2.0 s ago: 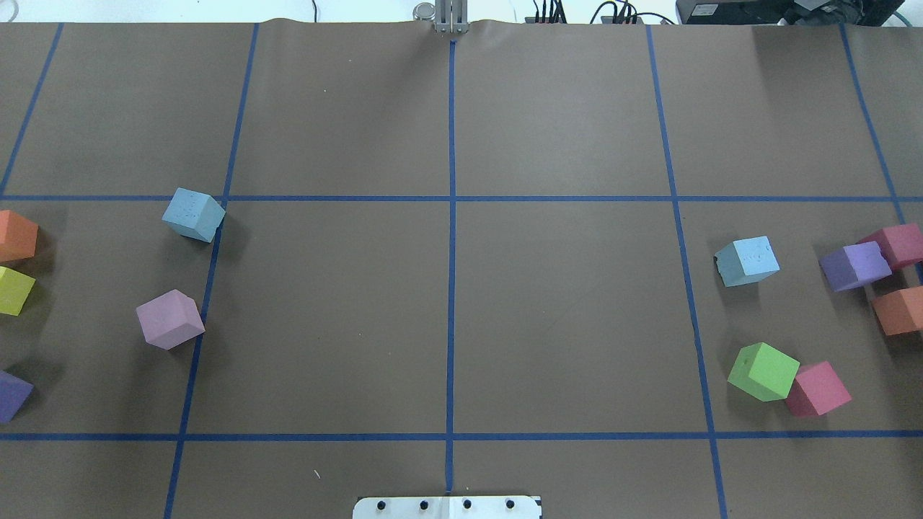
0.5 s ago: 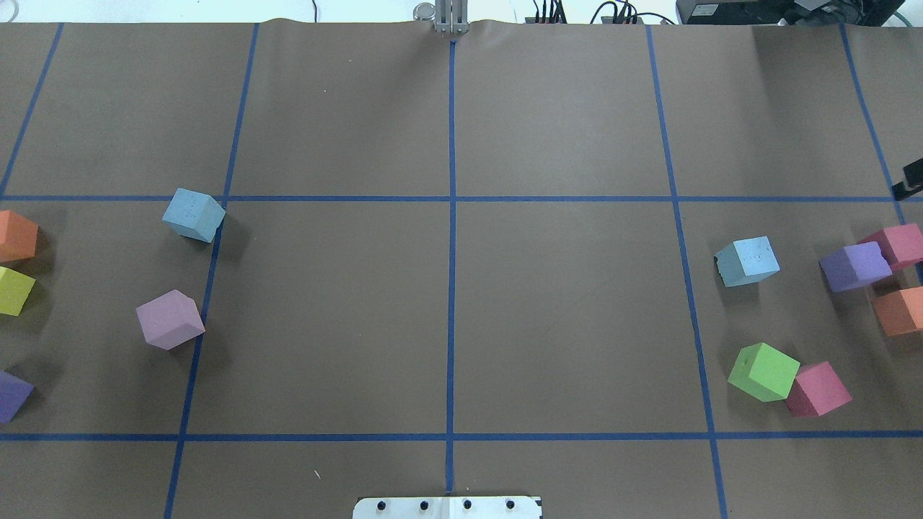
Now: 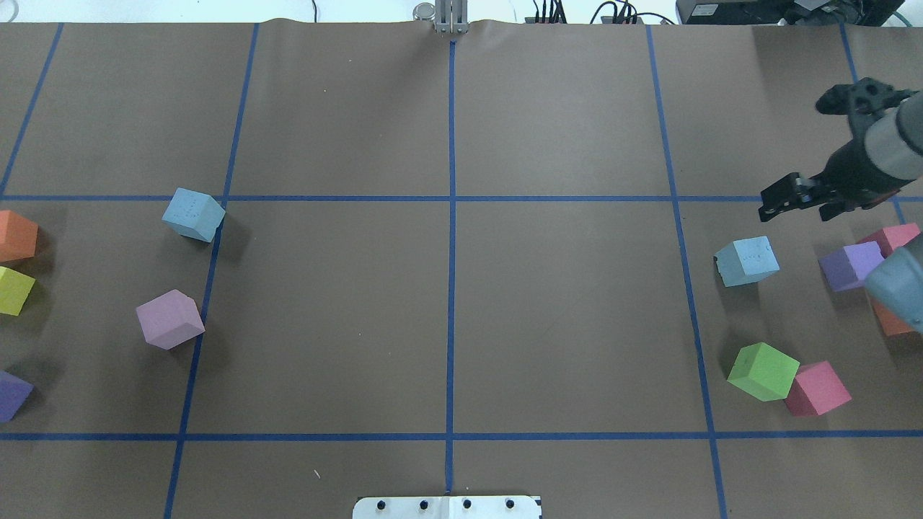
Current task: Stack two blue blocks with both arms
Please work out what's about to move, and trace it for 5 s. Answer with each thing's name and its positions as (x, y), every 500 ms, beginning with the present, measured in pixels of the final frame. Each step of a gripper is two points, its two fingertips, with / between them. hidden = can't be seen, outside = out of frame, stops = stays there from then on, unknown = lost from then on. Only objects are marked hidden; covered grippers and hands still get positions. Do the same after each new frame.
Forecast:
light blue block: (747, 261) (747, 261) (747, 261) (747, 261) (744, 261) (728, 257) (615, 228) (513, 241) (451, 263) (451, 269) (450, 275)
robot's right gripper: (745, 223)/(800, 220) (711, 241)/(763, 235) (729, 256)/(780, 246) (729, 267)/(779, 257) (722, 271)/(757, 264) (701, 254)/(732, 247) (577, 237)/(610, 233) (464, 249)/(496, 249) (438, 271)/(470, 271) (436, 285)/(467, 284) (427, 282)/(473, 281)

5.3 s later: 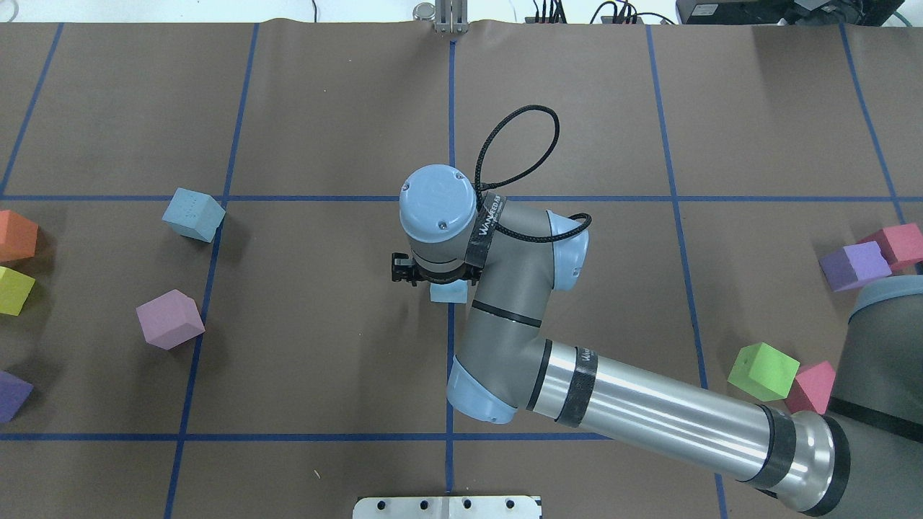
robot's left gripper: outside outside outside outside/(20, 132) (84, 145)/(130, 170) (142, 178)/(189, 197) (161, 183)/(210, 193) (172, 195)/(220, 206) (179, 206)/(225, 218) (185, 211)/(227, 223) (203, 211)/(230, 219)
robot's right gripper: (418, 271)/(472, 270) (473, 191)/(532, 194) (683, 142)/(743, 134) outside outside outside stops

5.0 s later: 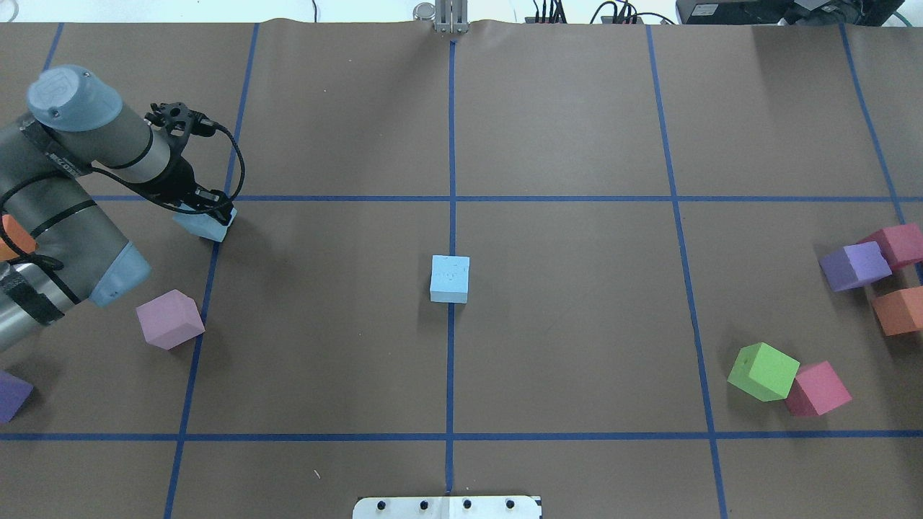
light blue block: (205, 215) (287, 226) (369, 237) (437, 253) (454, 267) stops
robot's left gripper: (203, 211)/(230, 219) (268, 200)/(301, 204) (398, 239)/(433, 236) (437, 265)/(471, 263) (437, 267)/(472, 266) (436, 268)/(470, 268) (433, 268)/(467, 268) (433, 269)/(467, 268) (433, 268)/(467, 268) (425, 267)/(472, 267) (427, 254)/(487, 253)

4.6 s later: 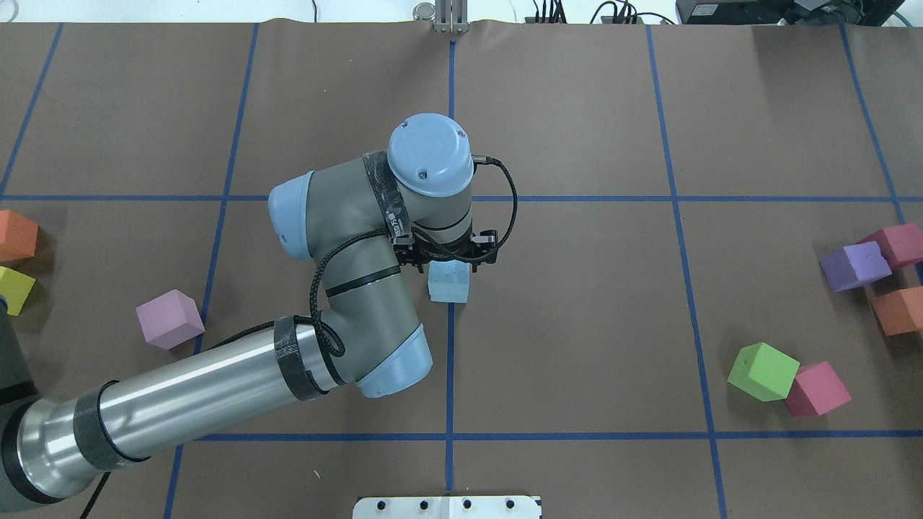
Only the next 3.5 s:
robot's left gripper: (423, 267)/(475, 266) (425, 247)/(486, 245) (314, 193)/(374, 199) (98, 136)/(154, 158) outside outside outside outside

